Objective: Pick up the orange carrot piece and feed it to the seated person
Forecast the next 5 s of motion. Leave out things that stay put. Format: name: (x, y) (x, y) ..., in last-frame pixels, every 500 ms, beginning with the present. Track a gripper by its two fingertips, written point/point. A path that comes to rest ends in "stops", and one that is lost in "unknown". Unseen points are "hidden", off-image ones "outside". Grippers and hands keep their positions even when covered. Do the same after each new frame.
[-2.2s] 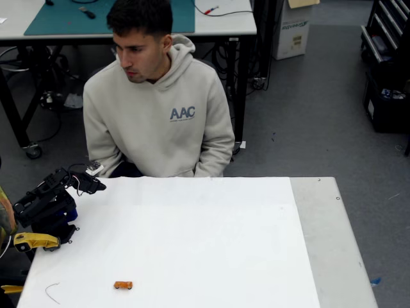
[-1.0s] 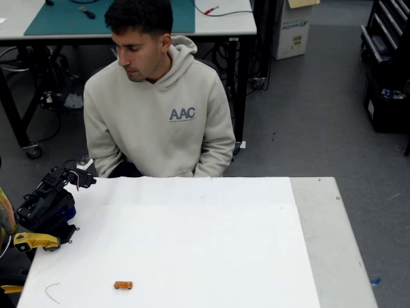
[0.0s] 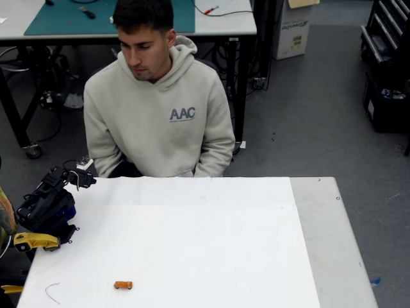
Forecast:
gripper: (95, 184)/(95, 184) (95, 180)/(95, 180) (107, 168)/(107, 168) (132, 184)/(132, 184) (138, 226)/(138, 226) (114, 276)/(114, 276) (107, 284)/(107, 284) (113, 281)/(111, 281) (116, 283)/(107, 284) (122, 293)/(113, 294) (128, 288)/(119, 289)

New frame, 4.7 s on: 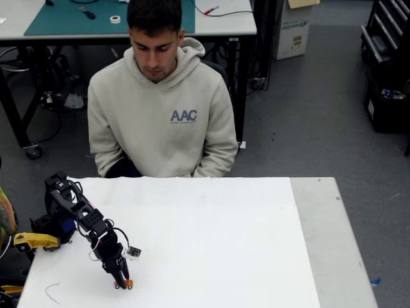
orange carrot piece: (124, 284) (124, 283) (124, 283) (125, 280) (131, 277) (165, 227) (177, 170) (180, 131) (166, 99) (161, 91) (158, 90)
gripper: (127, 288)/(118, 290) (126, 286)/(117, 287) (123, 288)/(113, 288) (122, 287)/(119, 288) (128, 285)/(125, 286) (164, 232)/(161, 235) (179, 172)/(179, 176) (179, 132)/(180, 135) (164, 99)/(166, 101) (157, 93)/(159, 95) (155, 91)/(157, 93)

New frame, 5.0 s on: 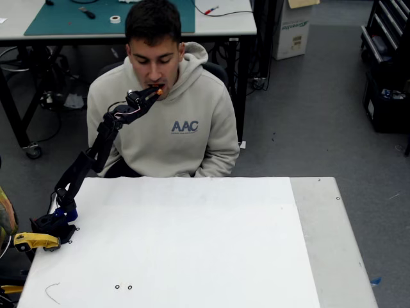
orange carrot piece: (158, 90) (156, 88) (154, 85) (155, 84) stops
gripper: (155, 91)/(157, 93) (151, 89)/(154, 91) (151, 88)/(159, 95) (157, 92)/(164, 99) (165, 99)/(171, 106) (172, 109)/(172, 109) (162, 103)/(162, 103) (148, 120)/(148, 120) (129, 158)/(129, 158) (111, 172)/(111, 172) (102, 176)/(101, 177)

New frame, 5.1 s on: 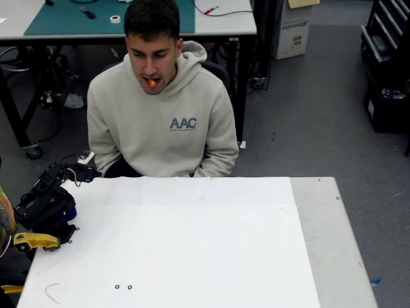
orange carrot piece: (152, 83) (152, 81) (152, 81) (150, 81) (143, 80) (144, 80) (148, 80) (148, 80) (147, 80) (148, 76) (148, 76)
gripper: (102, 176)/(101, 177) (99, 186)/(98, 187) stops

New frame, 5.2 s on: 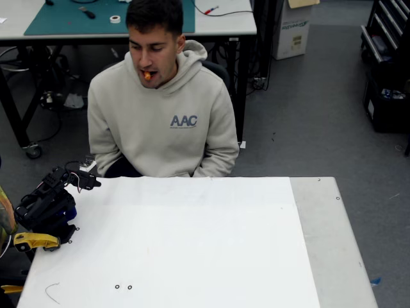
orange carrot piece: (147, 76) (145, 75) (143, 74) (142, 74) (146, 73) (151, 72) (156, 72) (155, 73) (154, 73) (150, 73) (146, 73)

